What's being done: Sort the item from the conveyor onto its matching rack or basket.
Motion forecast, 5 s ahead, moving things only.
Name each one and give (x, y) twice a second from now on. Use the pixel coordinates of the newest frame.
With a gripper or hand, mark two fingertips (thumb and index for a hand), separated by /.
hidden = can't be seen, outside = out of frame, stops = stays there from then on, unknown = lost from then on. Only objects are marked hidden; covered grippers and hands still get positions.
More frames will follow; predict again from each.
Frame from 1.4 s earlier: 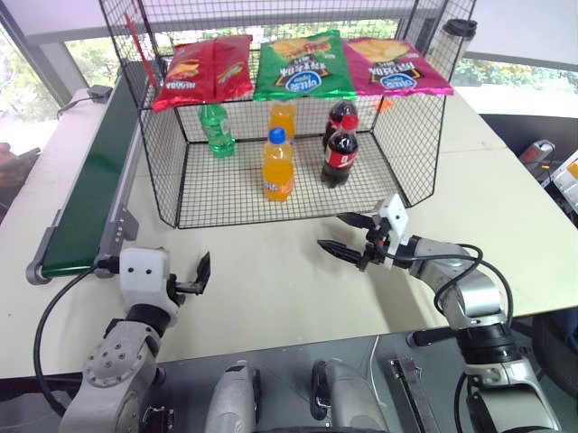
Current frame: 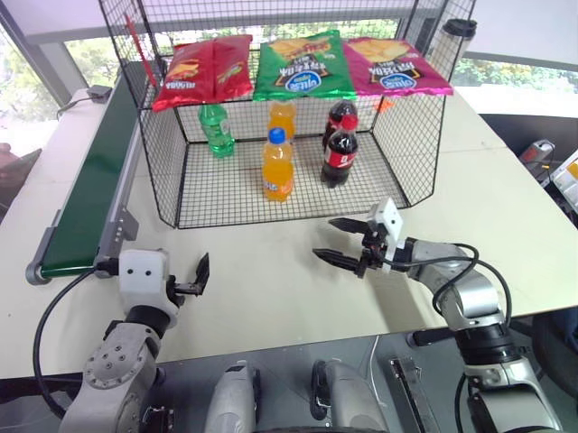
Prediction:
green soda bottle with yellow cap: hidden (114, 47) (115, 62) (106, 81) (95, 105) (82, 134) (63, 174) (48, 212) (38, 220) (78, 183) (161, 162)
left gripper: (154, 254)/(208, 252) (148, 254)/(203, 251) (130, 247)/(191, 242) (101, 247)/(165, 239) (65, 253)/(129, 245) (42, 258)/(107, 250) (39, 237)/(100, 229) (35, 229)/(87, 219) (31, 225)/(77, 214) (70, 196)/(119, 187) (151, 179)/(196, 173)
right gripper: (328, 221)/(312, 251) (313, 220)/(302, 258) (299, 225)/(293, 271) (296, 230)/(292, 276) (296, 232)/(293, 278) (297, 233)/(294, 278) (294, 231)/(290, 277) (294, 232)/(290, 278) (295, 232)/(290, 277) (299, 221)/(290, 264) (301, 213)/(291, 254)
human hand: outside (108, 32)/(126, 34) (94, 29)/(115, 45) outside outside outside outside outside outside outside outside

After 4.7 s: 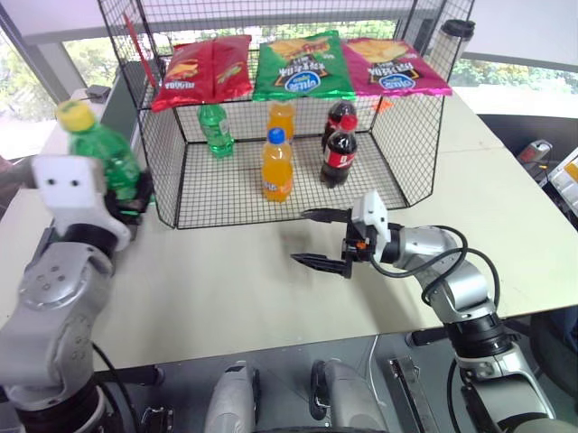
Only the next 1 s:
green soda bottle with yellow cap: (107, 161) (185, 164) (210, 166)
left gripper: (98, 179)/(147, 171) (174, 180)/(212, 176) (199, 180)/(230, 177)
right gripper: (301, 214)/(291, 255) (302, 211)/(290, 251) (306, 201)/(290, 237)

